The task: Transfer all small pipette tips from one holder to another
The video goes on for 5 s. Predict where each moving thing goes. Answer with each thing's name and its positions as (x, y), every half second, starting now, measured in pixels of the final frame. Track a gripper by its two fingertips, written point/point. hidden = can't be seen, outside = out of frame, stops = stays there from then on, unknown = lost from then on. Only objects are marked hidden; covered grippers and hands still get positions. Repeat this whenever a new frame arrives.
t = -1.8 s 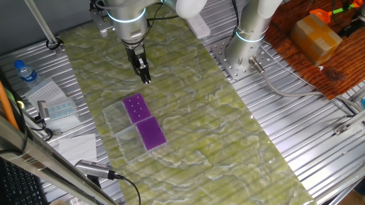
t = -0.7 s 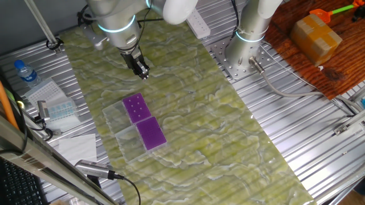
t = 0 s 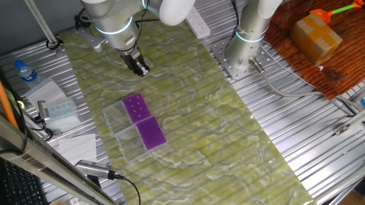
gripper: (142, 76)/(142, 76) (141, 76)/(141, 76) (141, 82)/(138, 79) (138, 88)/(134, 85) (136, 94)/(133, 91) (138, 96)/(135, 93) (139, 98)/(136, 95) (140, 98)/(136, 95) (140, 99)/(137, 96) (139, 98)/(138, 97) (137, 91)/(136, 91)

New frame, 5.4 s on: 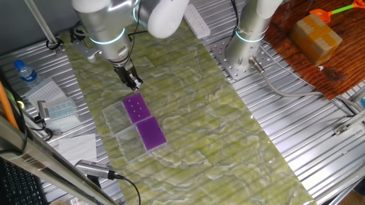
small clear pipette tip: (135, 92) (134, 91) (133, 91) (133, 90) (140, 100) (148, 112) (152, 115) (154, 117) stops
gripper: (135, 90)/(135, 90) (135, 90)/(135, 90) (133, 89)/(133, 89) (134, 88)/(134, 88) (136, 92)/(135, 92) (147, 111)/(146, 110) (152, 113)/(151, 113) (153, 114)/(152, 114) (154, 115)/(153, 115) stops

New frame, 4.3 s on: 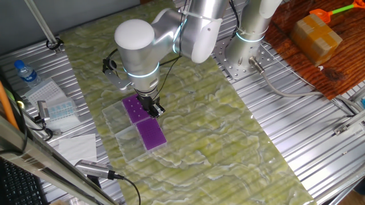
gripper: (154, 117)/(153, 116) (154, 117)/(154, 117) (155, 117)/(154, 117) (155, 118)/(154, 117) (153, 114)/(149, 112) (144, 108)/(140, 105) (144, 109)/(140, 107) (144, 111)/(140, 108) (144, 110)/(140, 108) (142, 109)/(141, 108) (141, 103)/(141, 103)

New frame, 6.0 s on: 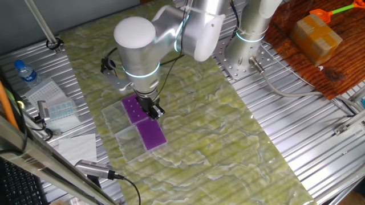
gripper: (153, 118)/(153, 118) (154, 119)/(154, 119) (153, 117)/(153, 117) (153, 116)/(153, 116) (156, 121)/(155, 121) (156, 122)/(156, 122) (157, 122)/(156, 121) (157, 122)/(157, 122) (157, 123)/(157, 123) (157, 121)/(153, 119) (152, 105)/(143, 102)

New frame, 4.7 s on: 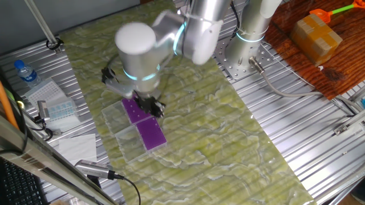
gripper: (157, 118)/(150, 115) (149, 101)/(140, 98) (140, 103)/(135, 101) (140, 104)/(136, 102) (140, 104)/(136, 102) (140, 104)/(136, 103) (140, 104)/(136, 103) (140, 104)/(136, 103) (140, 104)/(136, 103) (139, 104)/(137, 103) (139, 99)/(138, 99)

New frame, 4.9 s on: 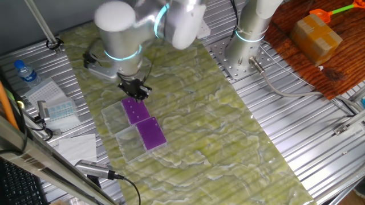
small clear pipette tip: (137, 101) (140, 102) (151, 120) (157, 132) stops
gripper: (139, 100)/(138, 100) (140, 101)/(140, 101) (151, 117)/(151, 117) (157, 129)/(157, 128) (158, 129)/(157, 129) (158, 130)/(158, 130) (159, 131)/(158, 130) (159, 131)/(158, 131) (159, 132)/(158, 132) (159, 132)/(158, 132) (154, 124)/(149, 121)

